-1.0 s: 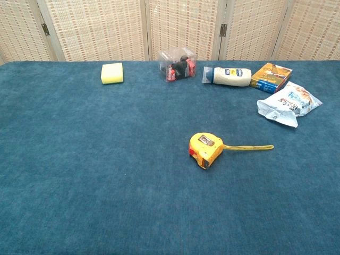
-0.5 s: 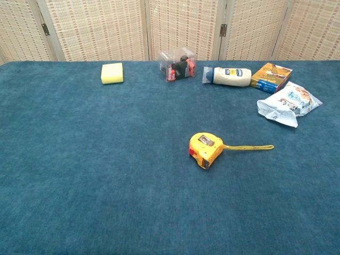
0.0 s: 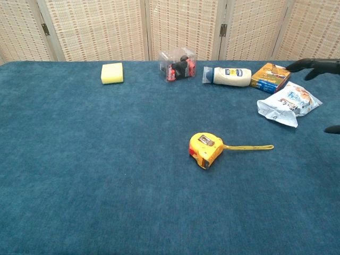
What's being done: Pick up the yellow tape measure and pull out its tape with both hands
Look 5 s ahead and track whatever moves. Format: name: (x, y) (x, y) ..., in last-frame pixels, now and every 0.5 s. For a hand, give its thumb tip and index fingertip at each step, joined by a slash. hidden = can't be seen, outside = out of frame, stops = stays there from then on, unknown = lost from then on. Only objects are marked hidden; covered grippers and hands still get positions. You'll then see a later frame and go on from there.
yellow tape measure: (206, 149) (206, 149) (201, 148) (196, 145) (199, 144) (200, 143) (199, 142) (185, 121) (153, 86) (134, 77) (124, 79)
left robot hand: outside outside outside outside outside outside outside outside (42, 67)/(48, 25) (74, 72)/(76, 35) (93, 76)/(91, 43)
right robot hand: (325, 131)/(286, 69) (242, 147)/(206, 96) (204, 155)/(171, 108) (192, 156)/(163, 115) (200, 158)/(178, 128) (204, 157)/(183, 130) (205, 155)/(187, 131) (189, 135)/(174, 110) (156, 100)/(147, 74) (135, 90)/(131, 64) (124, 90)/(123, 65)

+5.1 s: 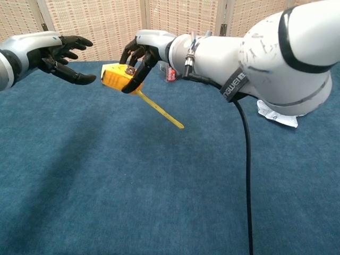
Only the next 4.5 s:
yellow tape measure: (123, 79) (118, 80) (117, 83) (118, 83) (122, 81) (126, 80) (127, 79) (128, 76) (140, 72) (169, 66)
left robot hand: (96, 77)/(93, 45) (102, 79)/(99, 47) (104, 80)/(100, 48) (101, 79)/(96, 49) (95, 75)/(91, 48) (93, 72)/(92, 51) (93, 68)/(98, 64) (92, 67)/(94, 63) (81, 65)/(83, 61) (59, 60)/(61, 55)
right robot hand: (122, 91)/(121, 65) (116, 91)/(116, 67) (115, 95)/(115, 70) (117, 95)/(118, 69) (121, 94)/(121, 69) (125, 91)/(124, 67) (126, 90)/(125, 66) (127, 88)/(127, 64) (141, 83)/(139, 60) (173, 77)/(168, 54)

